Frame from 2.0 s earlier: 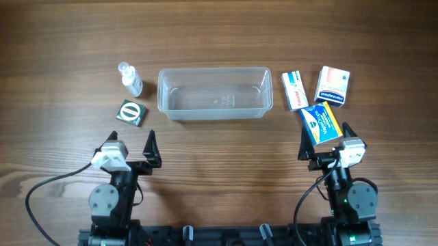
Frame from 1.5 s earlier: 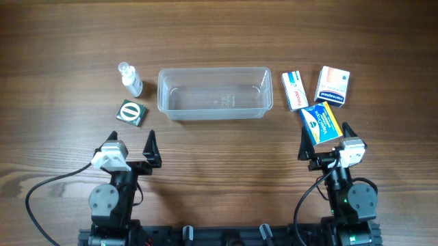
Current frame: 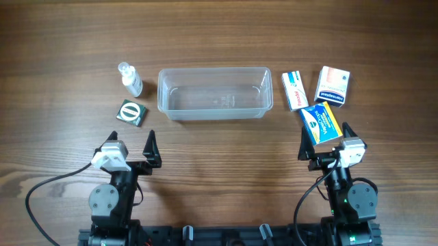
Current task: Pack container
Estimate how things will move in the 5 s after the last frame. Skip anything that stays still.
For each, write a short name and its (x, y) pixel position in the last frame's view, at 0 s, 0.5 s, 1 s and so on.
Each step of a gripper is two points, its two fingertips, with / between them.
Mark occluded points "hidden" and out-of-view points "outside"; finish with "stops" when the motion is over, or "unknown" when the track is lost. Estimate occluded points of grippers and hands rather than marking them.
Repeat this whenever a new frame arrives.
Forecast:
robot's left gripper: (116, 132)/(151, 131) (116, 132)/(151, 131) (116, 132)/(151, 131) (116, 132)/(151, 131) (116, 132)/(151, 131) (116, 132)/(151, 131) (116, 132)/(151, 131) (126, 130)/(160, 134) (107, 104)/(149, 111) (116, 78)/(154, 85) (92, 68)/(131, 70)

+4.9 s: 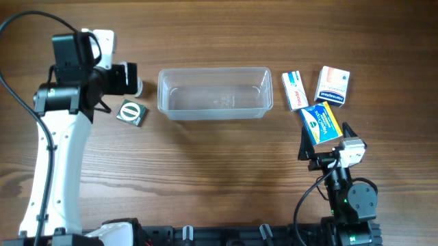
robot's left gripper: (95, 69)/(133, 72) (101, 68)/(136, 68) (113, 74)/(144, 74) (116, 75)/(144, 75) (117, 75)/(143, 74) (119, 77)/(143, 76) (122, 78)/(140, 78) (122, 80)/(142, 80) (126, 79)/(139, 79) (127, 78)/(137, 78) (122, 69)/(132, 69)

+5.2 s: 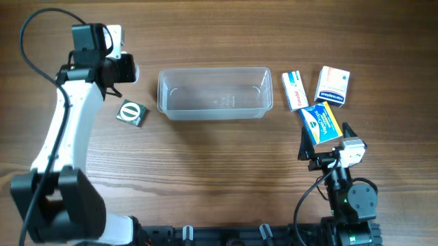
small white bottle: (129, 68) (143, 73) (157, 77) (172, 81) (172, 84) (172, 83) (173, 86) stops
robot's left gripper: (123, 65)/(133, 65) (150, 57)/(161, 58) (165, 71)/(176, 71) (166, 78)/(175, 78) (167, 80)/(176, 80) (167, 78)/(176, 78) (168, 82)/(177, 82) (169, 83)/(178, 83) (169, 83)/(179, 83) (165, 82)/(182, 82) (164, 77)/(181, 77)

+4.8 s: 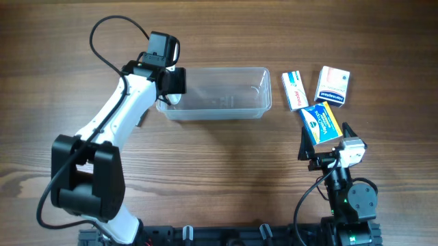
small dark green box with white round logo: (131, 113) (131, 113) (131, 113) (131, 113) (131, 113) (131, 113) (131, 113) (131, 113) (131, 113) (131, 113) (126, 95)
robot's left gripper: (165, 81)/(182, 82) (161, 72)/(180, 72) (98, 86)/(126, 76) (104, 93)/(135, 93) (113, 94)/(143, 101) (116, 92)/(144, 103) (119, 101)/(147, 111) (123, 106)/(148, 116) (125, 107)/(147, 116) (127, 108)/(145, 115) (121, 95)/(139, 101)

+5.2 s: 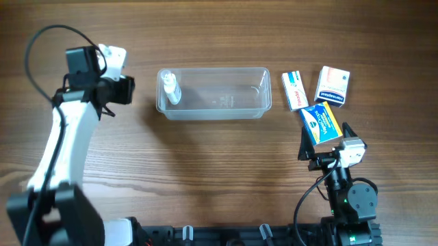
small dark green box with white round logo: (123, 87) (162, 71) (198, 85) hidden hidden hidden hidden hidden (191, 102) stops
robot's left gripper: (113, 80)/(132, 84) (154, 61)/(176, 69) (189, 80)/(210, 84) (185, 94)/(205, 95) (179, 96)/(198, 96) (180, 96)/(199, 97) (177, 98)/(201, 98) (180, 95)/(202, 95) (162, 76)/(186, 74) (75, 92)/(107, 72) (75, 92)/(107, 72)

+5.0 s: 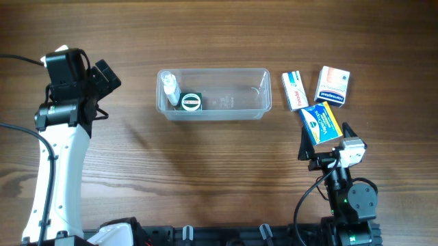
robot's right gripper: (305, 127)/(342, 124) (304, 131)/(340, 128) (316, 107)/(355, 105) (328, 100)/(359, 104) (307, 115)/(336, 115) (303, 118)/(333, 113) (315, 107)/(347, 100) (317, 108)/(347, 102) (312, 119)/(341, 114) (301, 122)/(327, 119) (295, 129)/(322, 122)

